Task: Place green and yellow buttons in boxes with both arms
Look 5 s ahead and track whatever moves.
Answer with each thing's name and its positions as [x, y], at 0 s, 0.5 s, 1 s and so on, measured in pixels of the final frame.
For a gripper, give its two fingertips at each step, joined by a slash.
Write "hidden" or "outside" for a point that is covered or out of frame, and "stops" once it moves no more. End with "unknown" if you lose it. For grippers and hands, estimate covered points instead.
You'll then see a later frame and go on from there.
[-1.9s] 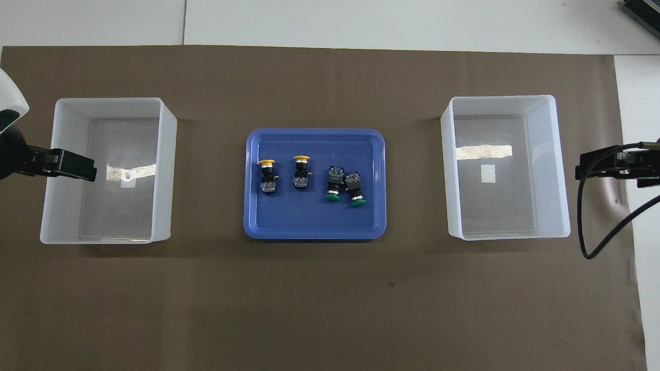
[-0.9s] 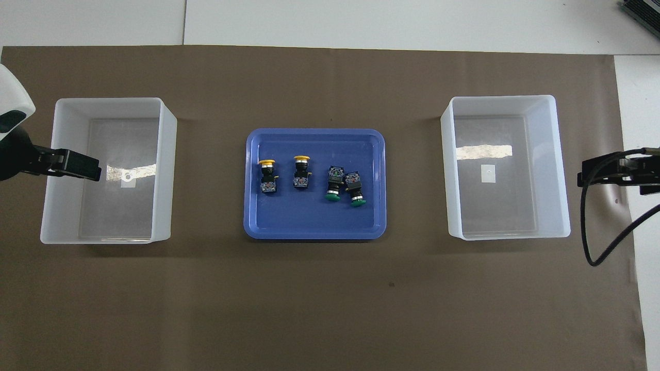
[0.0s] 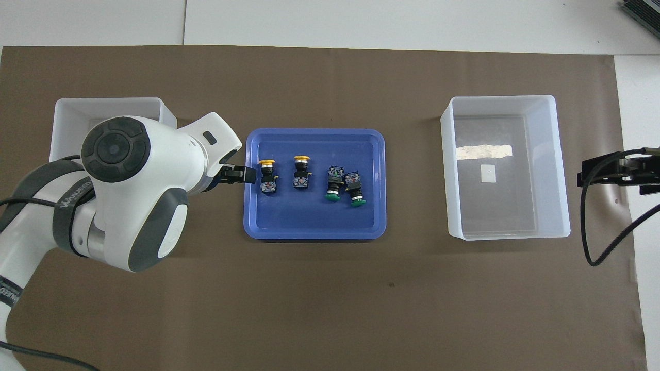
yellow push button: [268, 176] [268, 176] [268, 176] hidden hidden hidden [220, 150] [147, 139] [79, 138] [87, 139] [98, 136]
robot's left gripper: [243, 175]/[200, 171] [263, 176]/[224, 173] [284, 178]/[248, 177] [284, 178]/[253, 179] [285, 180]/[262, 181] [280, 180]/[265, 182] [245, 163]/[228, 165] [160, 143]/[141, 145] [80, 147]/[60, 146] [90, 150]/[73, 149] [108, 144]/[91, 142]
robot's right gripper: [642, 187]/[583, 180] [642, 187]/[583, 180] [642, 187]/[583, 180] [642, 187]/[583, 180] [642, 187]/[583, 180] [639, 186]/[580, 180] [588, 175]/[533, 174] [469, 160]/[424, 167] [385, 170]/[348, 182] [373, 179]/[341, 194] [374, 178]/[342, 194]

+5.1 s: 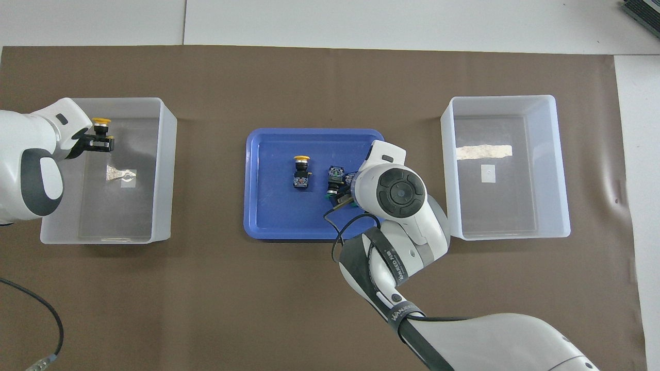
yellow push button: [301, 172] [301, 172] [301, 172] [301, 172] [301, 172] [301, 172] [301, 172] [301, 172] [294, 167] [260, 147] [164, 125]
green push button: [355, 189] [355, 189] [355, 189] [366, 173] [464, 139] [509, 145] [504, 155] [498, 161] stops
robot's left gripper: [108, 142]/[92, 140] [113, 138]/[95, 137] [119, 126]/[84, 123] [107, 127]/[63, 122] [183, 133]/[140, 130] [253, 149]/[212, 148] [304, 160]/[267, 160] [316, 167]/[281, 166] [309, 171]/[292, 171] [266, 146]/[247, 147] [173, 125]/[153, 126]
robot's right gripper: [374, 177]/[343, 193] [376, 177]/[345, 194] [368, 182]/[348, 193] [370, 172]/[355, 179] [471, 136]/[452, 140] [522, 147]/[504, 150] [515, 154]/[498, 156] [519, 153]/[487, 156] [530, 140]/[490, 139] [482, 152]/[441, 144] [399, 169]/[361, 160]

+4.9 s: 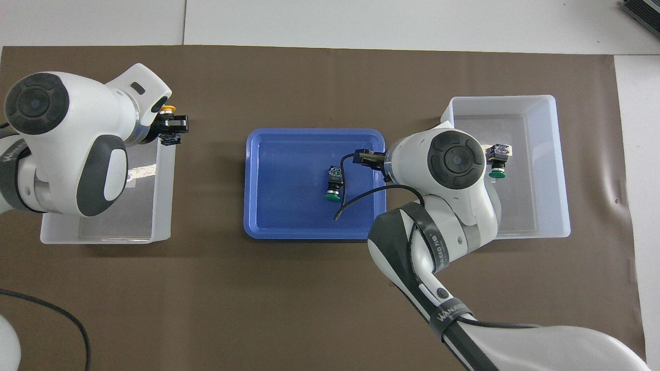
yellow push button: [168, 125] [127, 128] [119, 131] [124, 131] [133, 134] stops
green push button: [335, 183] [335, 183] [335, 183] hidden [417, 145] [505, 147] [493, 173] [482, 185] stops
robot's left gripper: [181, 126]/[162, 127] [138, 129]/[119, 128] [135, 133]/[117, 131] [137, 132]/[118, 130] [144, 131]/[107, 126] [123, 145]/[81, 140] [111, 145]/[61, 141] [85, 144]/[29, 138] [83, 167]/[28, 162] [78, 174]/[22, 172] [77, 173]/[22, 172]
robot's right gripper: [405, 169]/[367, 160] [363, 170]/[326, 165] [356, 173]/[323, 173] [350, 175]/[335, 175] [437, 134]/[418, 134] [521, 144]/[503, 147] [501, 170]/[485, 173] [502, 176]/[474, 181] [519, 156]/[479, 158] [576, 152]/[528, 146] [631, 164]/[575, 158]

